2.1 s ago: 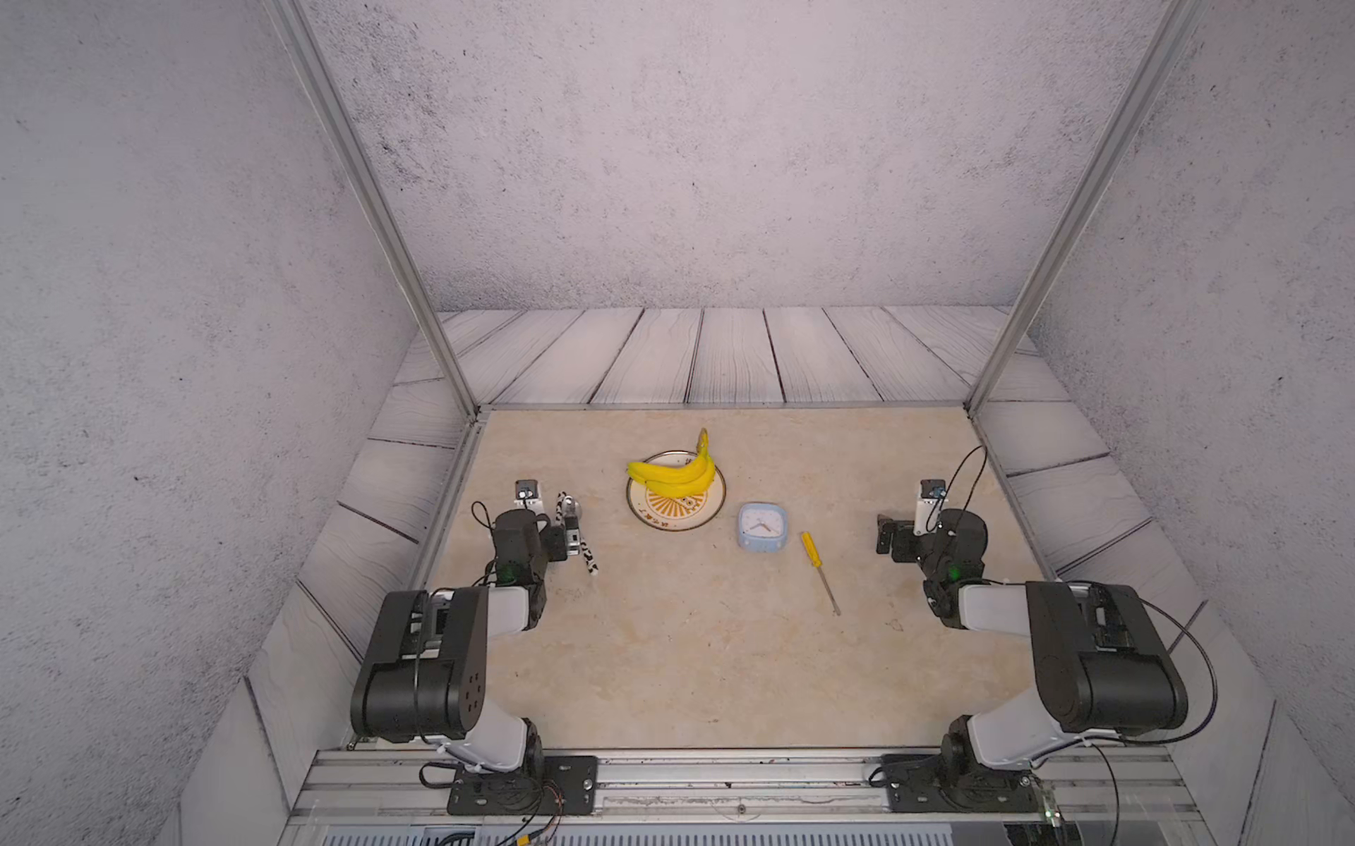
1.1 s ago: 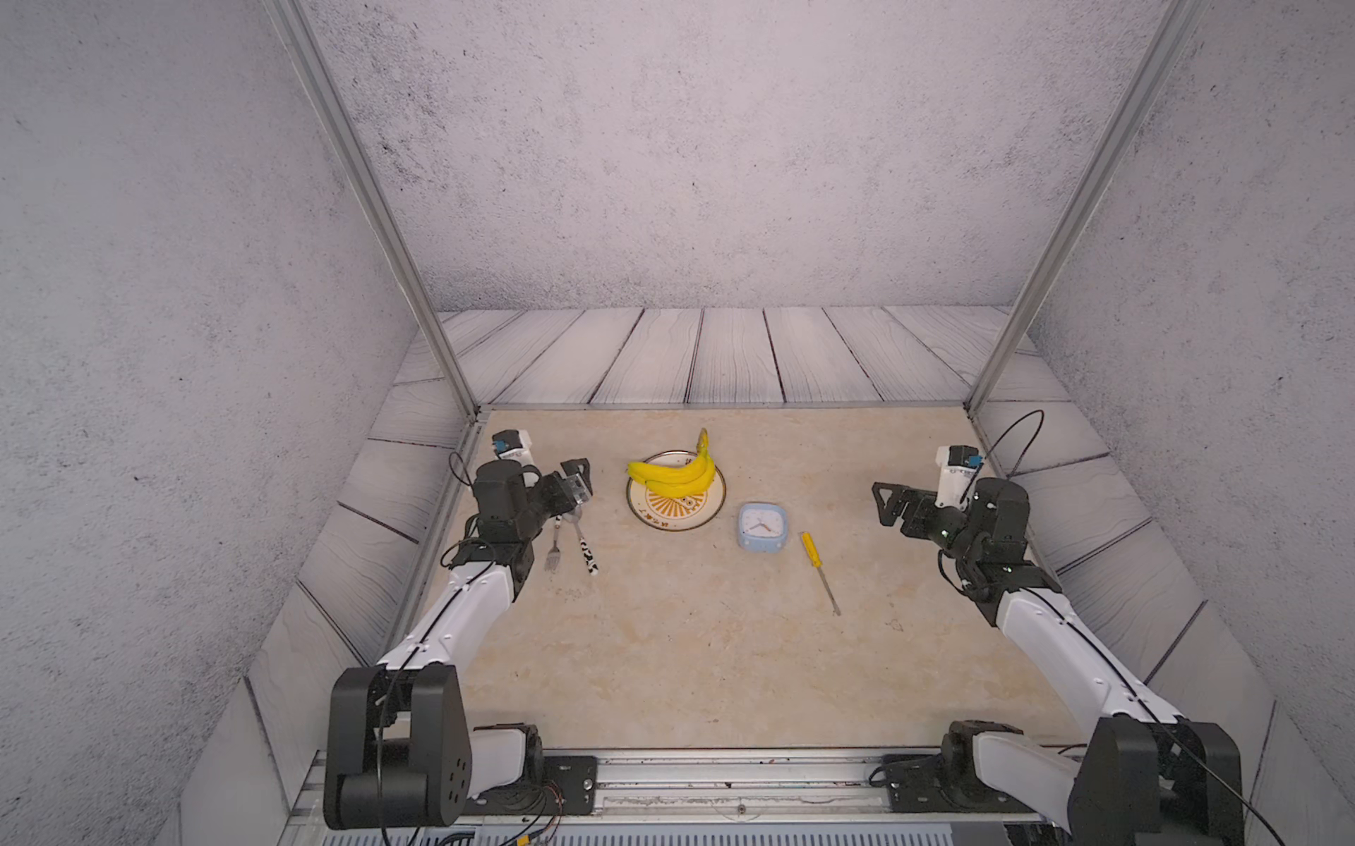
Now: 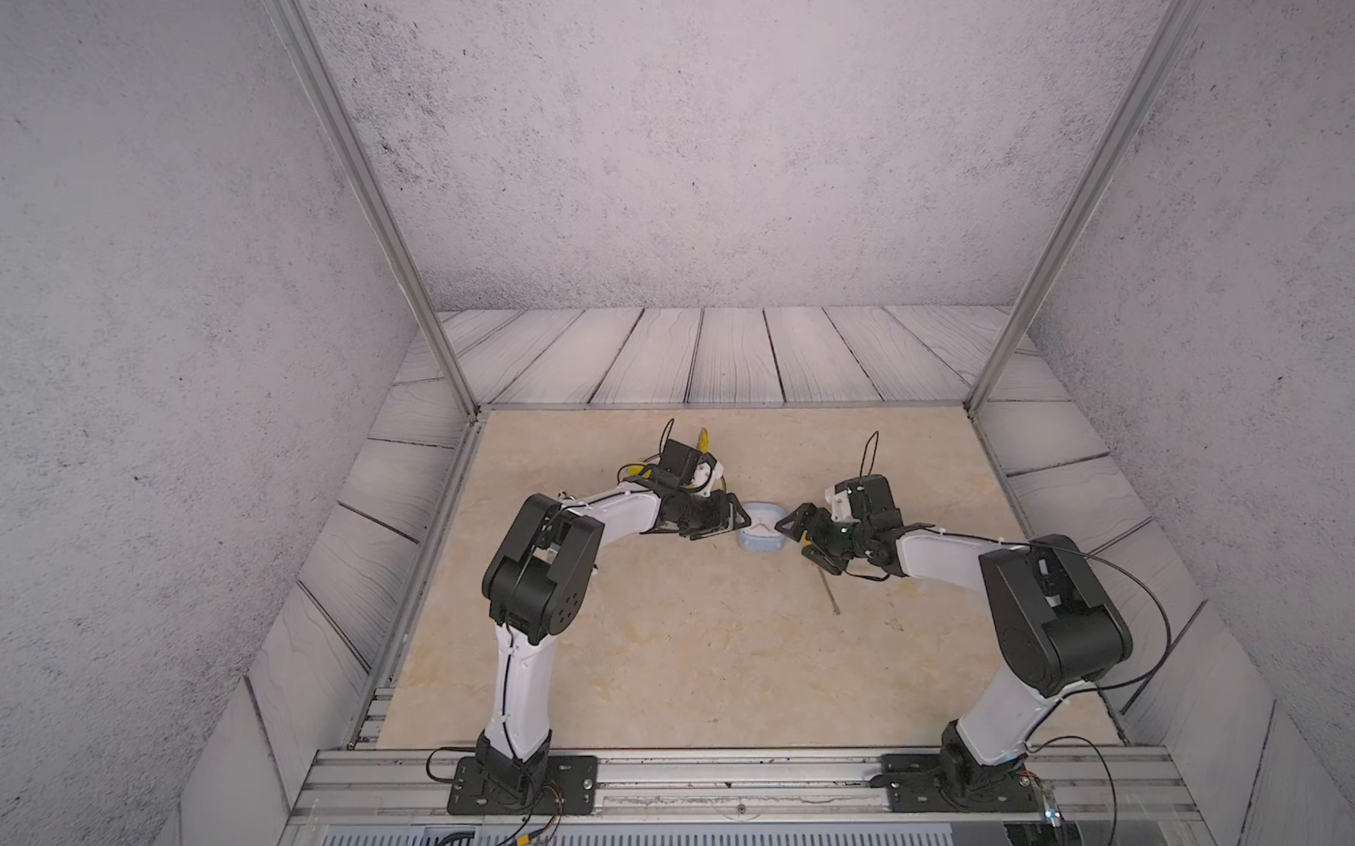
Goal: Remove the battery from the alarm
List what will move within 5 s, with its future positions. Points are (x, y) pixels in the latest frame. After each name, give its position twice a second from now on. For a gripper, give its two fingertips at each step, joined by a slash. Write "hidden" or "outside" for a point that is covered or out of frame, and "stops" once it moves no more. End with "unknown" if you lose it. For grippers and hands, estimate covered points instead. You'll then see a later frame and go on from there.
light blue alarm clock: (762, 527) (764, 527) (760, 523) (760, 520) (769, 512) (759, 530) (731, 555) (726, 557) (727, 547) (726, 558) (724, 580)
light blue battery cover: hidden hidden hidden hidden hidden hidden hidden hidden (741, 551) (741, 559) (738, 580)
robot's left gripper: (728, 528)/(751, 522) (734, 534)/(749, 529) (733, 532)/(747, 528) (729, 533)/(744, 527) (691, 517)/(719, 507) (668, 548)/(694, 515) (695, 569)/(715, 524) (709, 563)/(720, 535) (713, 552)/(722, 531) (710, 554)/(721, 541) (707, 581)/(718, 570)
robot's right gripper: (775, 527)/(802, 552) (768, 521)/(793, 546) (757, 513)/(775, 531) (761, 520)/(772, 531) (772, 515)/(785, 519) (762, 544)/(780, 528) (734, 576)/(744, 552) (731, 570)/(741, 546) (729, 583)/(754, 536) (755, 554)/(796, 526) (794, 555)/(823, 566)

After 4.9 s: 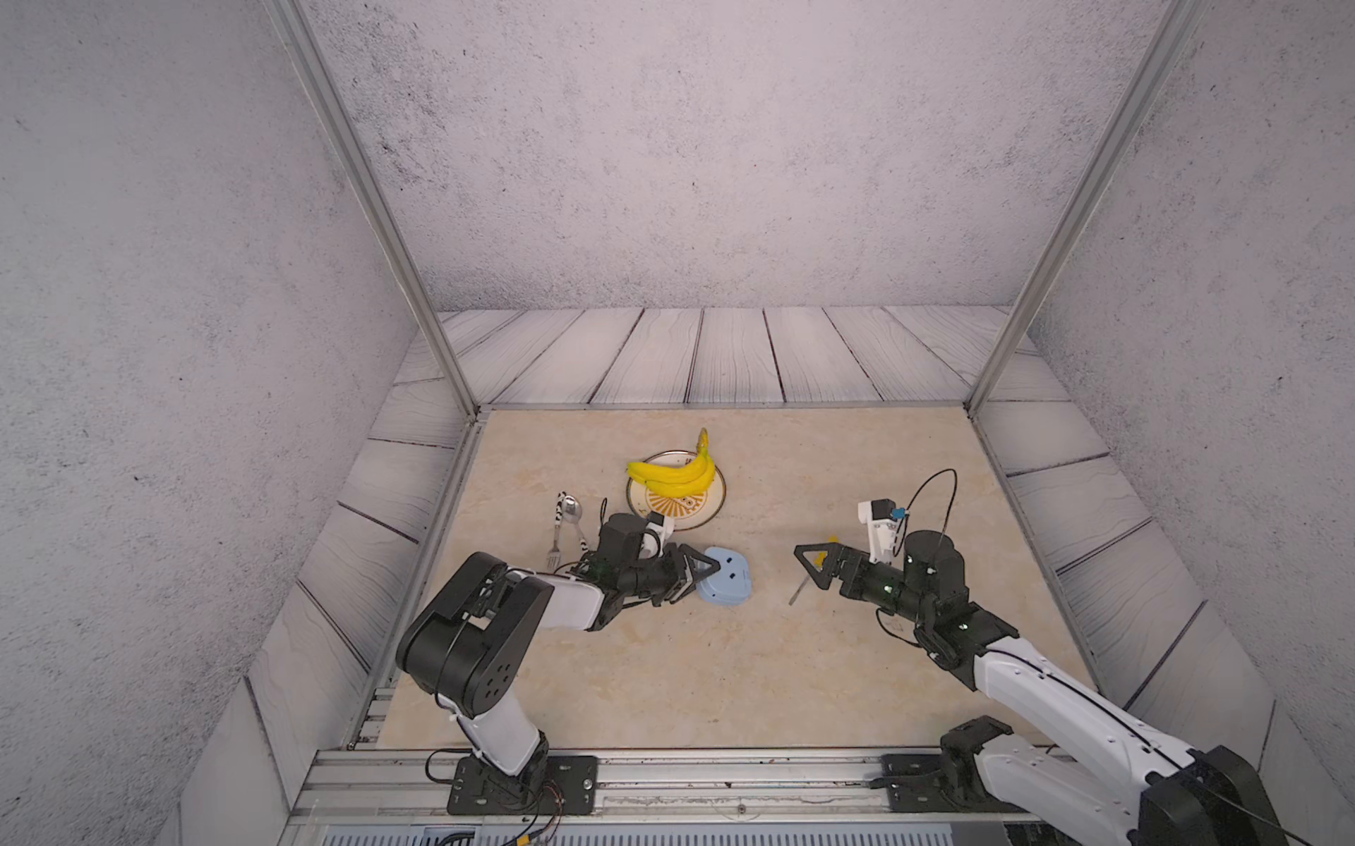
light blue battery cover: (739, 575) (738, 590) (741, 590) (741, 590) (741, 590) (741, 590) (741, 590) (747, 592) (761, 598) stops
robot's left gripper: (708, 577)/(719, 565) (709, 591)/(720, 581) (710, 591)/(722, 582) (711, 591)/(722, 582) (710, 591)/(722, 582) (710, 591)/(722, 582) (710, 591)/(722, 582) (709, 592)/(722, 582) (692, 597)/(712, 583) (684, 620)/(704, 611) (698, 634)/(713, 629)
robot's right gripper: (795, 550)/(825, 558) (773, 565)/(799, 584) (733, 562)/(760, 580) (725, 571)/(751, 587) (725, 571)/(751, 587) (725, 576)/(751, 592) (724, 574)/(748, 591) (725, 568)/(750, 584) (735, 569)/(769, 560) (714, 567)/(740, 548) (711, 582)/(733, 566)

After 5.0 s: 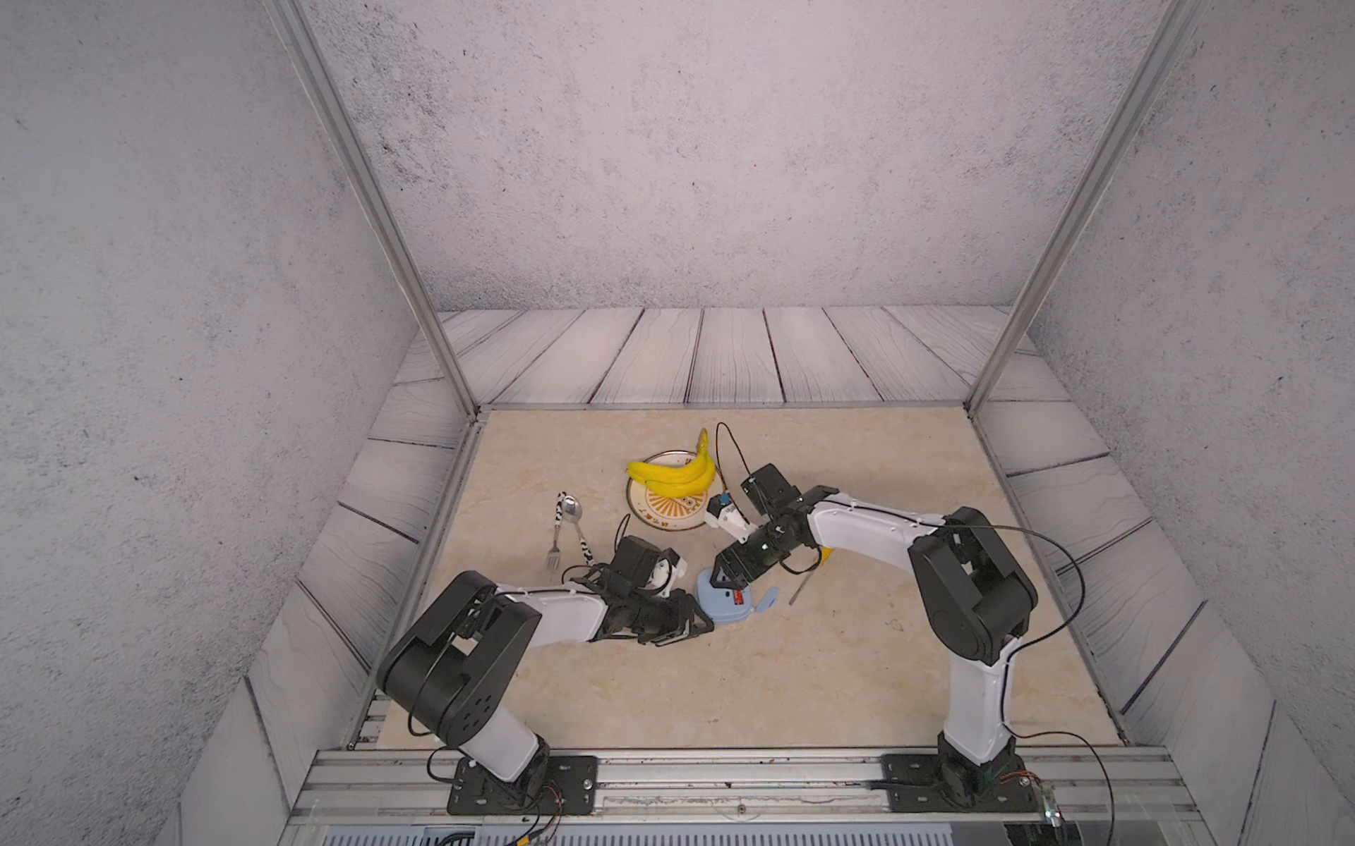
yellow-handled screwdriver: (815, 567) (815, 567) (815, 567) (815, 567) (817, 562) (820, 554) (813, 536) (811, 541) (792, 538) (772, 521) (786, 535)
robot's left gripper: (698, 633)/(713, 628) (699, 608)/(713, 604) (685, 602)/(705, 598) (665, 580)/(695, 577) (661, 586)/(691, 584) (692, 570)/(717, 574) (785, 561)/(808, 573) (812, 560)/(821, 563) (788, 553)/(790, 554) (774, 541)/(775, 543) (783, 557)/(784, 559)
robot's right gripper: (712, 584)/(734, 568) (733, 608)/(757, 592) (772, 569)/(806, 561) (811, 549)/(844, 551) (813, 554)/(830, 556) (812, 528)/(821, 530) (810, 515)/(817, 518) (813, 523)/(819, 527) (815, 522)/(840, 527) (797, 531)/(818, 509) (779, 534)/(780, 511)

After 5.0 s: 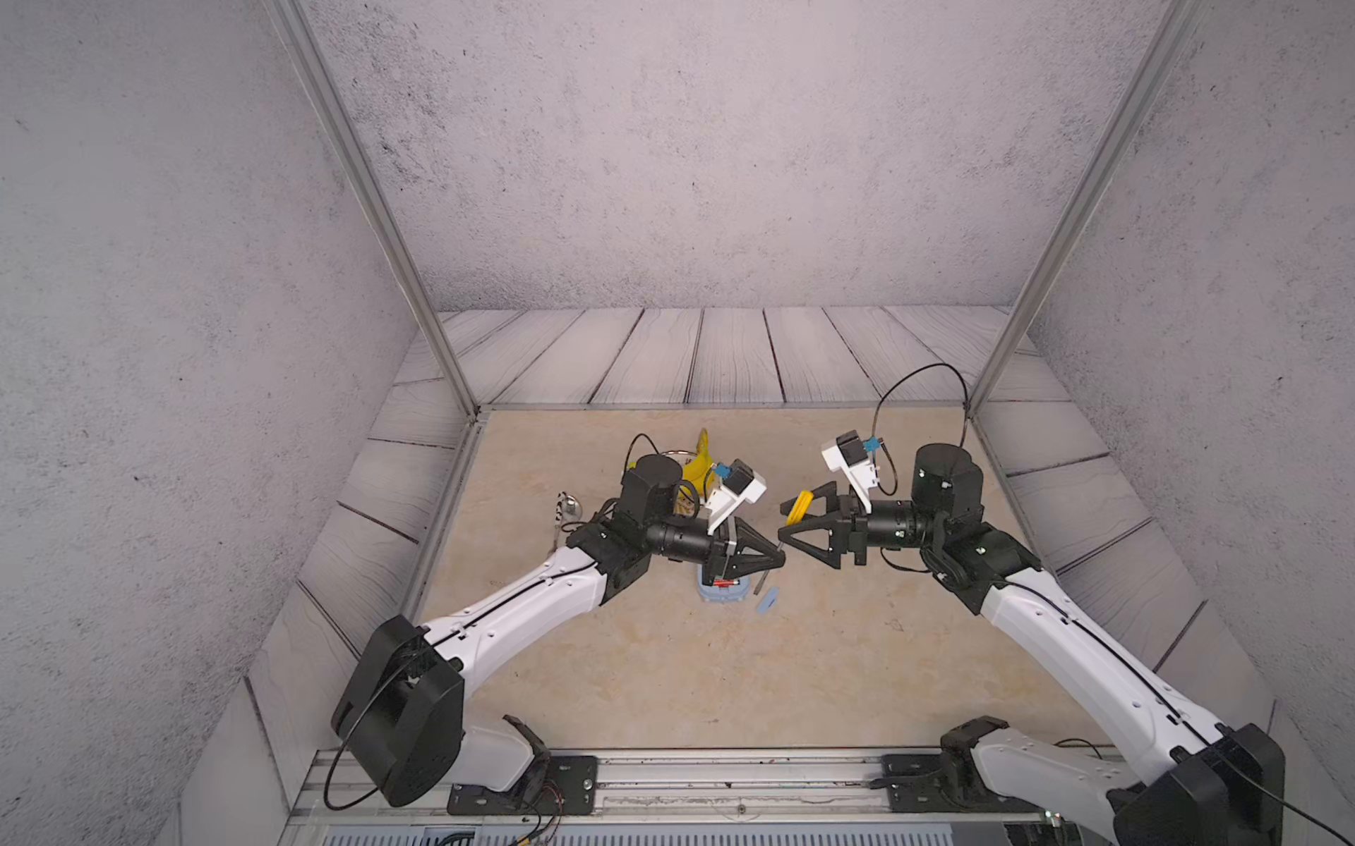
yellow-handled screwdriver: (785, 535) (789, 539) (804, 537) (821, 544) (821, 550) (805, 548) (792, 547) (786, 548) (788, 541) (792, 533) (832, 541)
red battery: (722, 582) (722, 582) (722, 582) (722, 582) (735, 584) (749, 586) stops
robot's left gripper: (783, 556)/(784, 559) (784, 562)/(784, 564) (728, 540)/(747, 558) (677, 574)/(707, 571) (706, 583)/(730, 580) (712, 592)/(737, 588) stops
robot's right gripper: (779, 534)/(781, 510) (773, 537)/(773, 531) (790, 529)/(792, 523) (811, 533)/(817, 532) (813, 539)/(820, 539) (798, 536)/(805, 536) (785, 534)/(792, 534) (779, 536)/(787, 535) (778, 528)/(785, 528) (783, 519)/(790, 519) (822, 534)/(830, 532)

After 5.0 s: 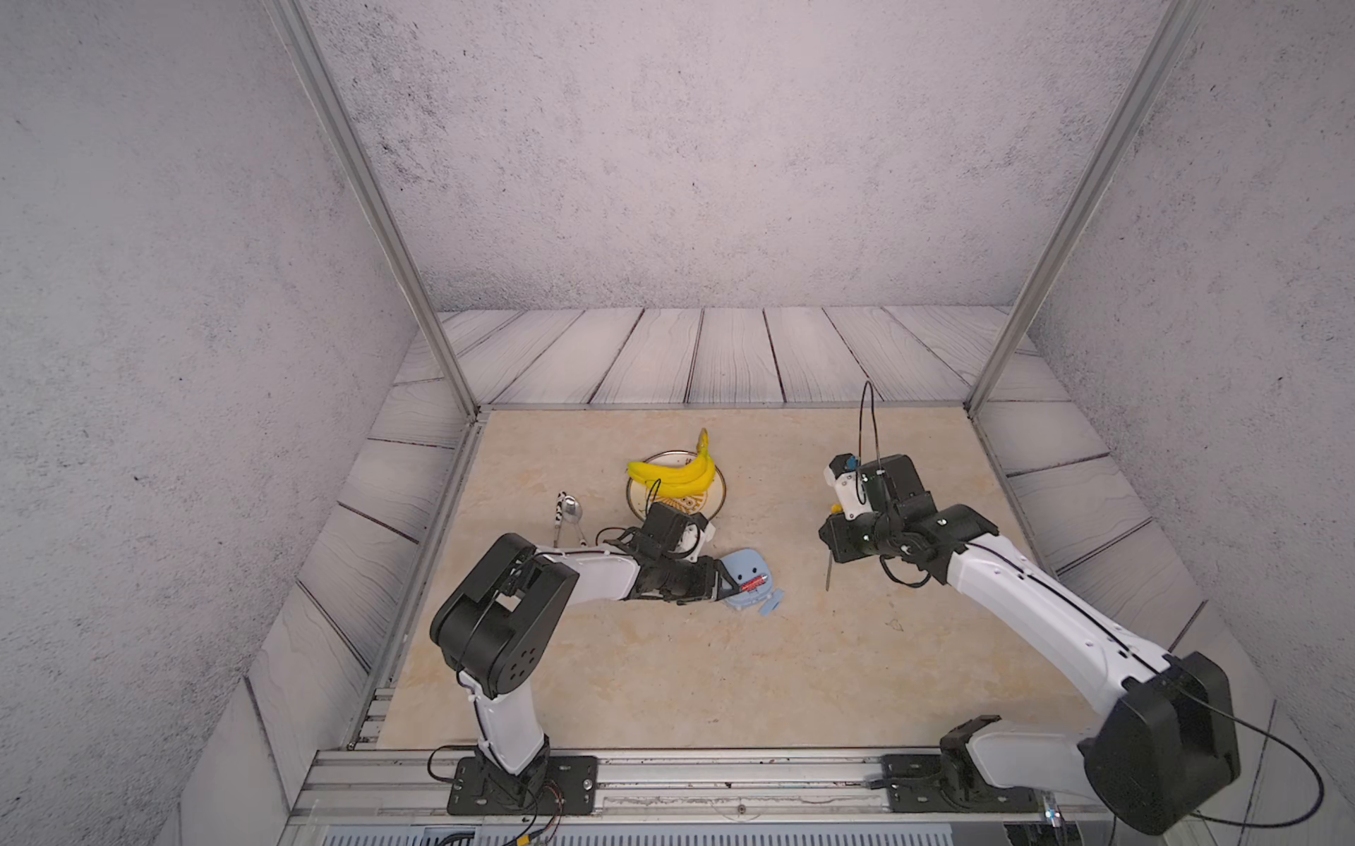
red battery: (754, 584) (754, 584) (754, 584) (754, 584) (754, 584) (752, 584) (752, 584) (755, 584) (775, 558) hidden hidden
robot's left gripper: (716, 594)/(737, 591) (716, 594)/(737, 591) (716, 593)/(737, 591) (716, 593)/(737, 591) (716, 593)/(737, 591) (716, 593)/(736, 591) (715, 593)/(736, 591) (713, 591)/(735, 589) (694, 595)/(722, 592) (687, 591)/(715, 588) (687, 575)/(717, 572)
robot's right gripper: (822, 534)/(830, 532) (805, 527)/(813, 526) (799, 528)/(815, 526) (807, 529)/(828, 520) (776, 586)/(784, 563) (758, 587)/(760, 566) (760, 587)/(762, 574) (763, 586)/(764, 578) (784, 562)/(787, 556) (812, 571)/(818, 568) (805, 576)/(815, 572)

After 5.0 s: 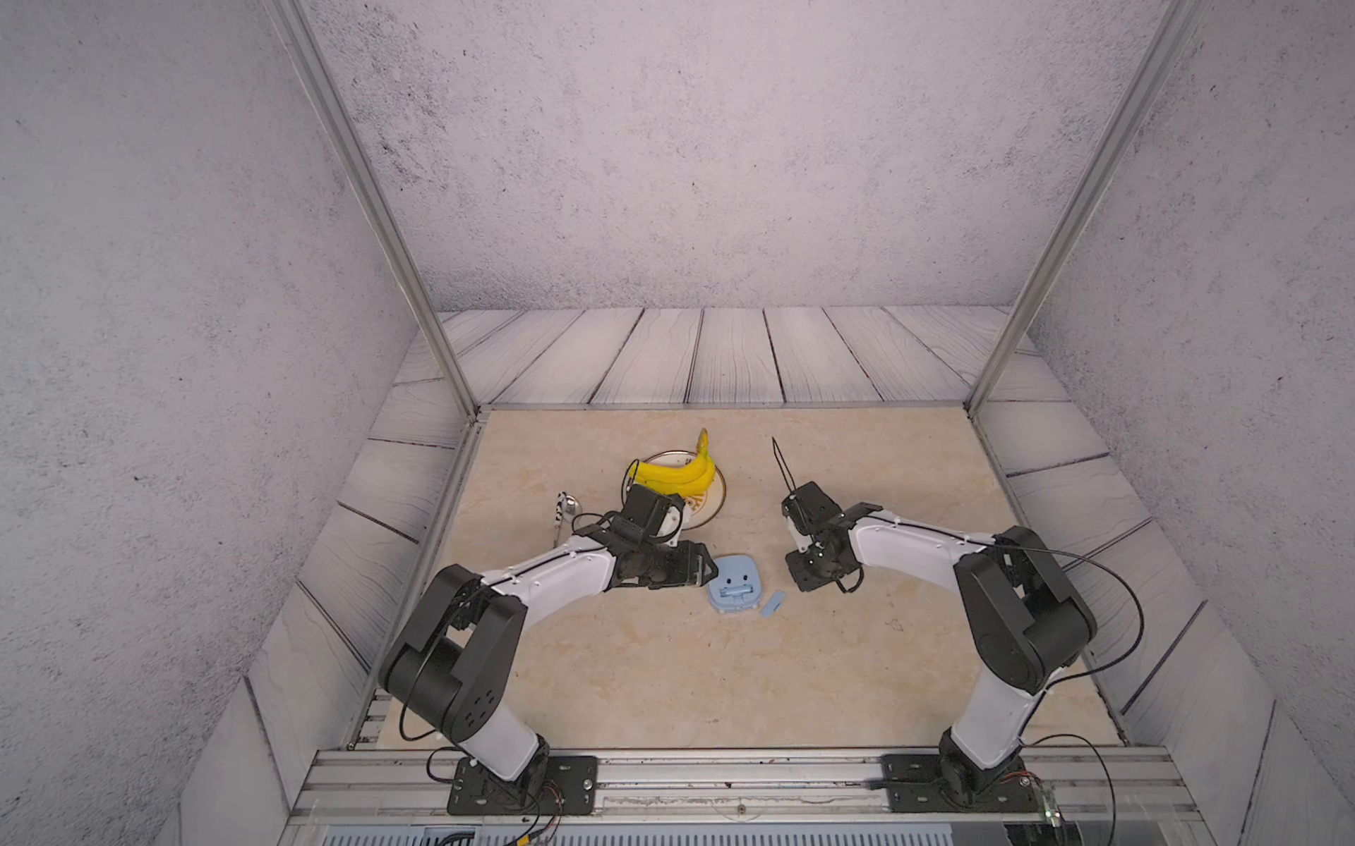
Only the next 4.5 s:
robot's left gripper: (687, 575)/(717, 572) (704, 545)/(732, 544) (719, 551)/(743, 550) (711, 566)/(734, 566) (707, 576)/(732, 575) (682, 583)/(710, 580) stops
robot's right gripper: (805, 576)/(815, 572) (780, 576)/(817, 560) (751, 612)/(792, 586) (760, 588)/(802, 568) (767, 570)/(815, 553) (782, 582)/(804, 589) (774, 595)/(787, 607) (771, 597)/(781, 608) (775, 602)/(780, 606) (782, 601)/(783, 601)

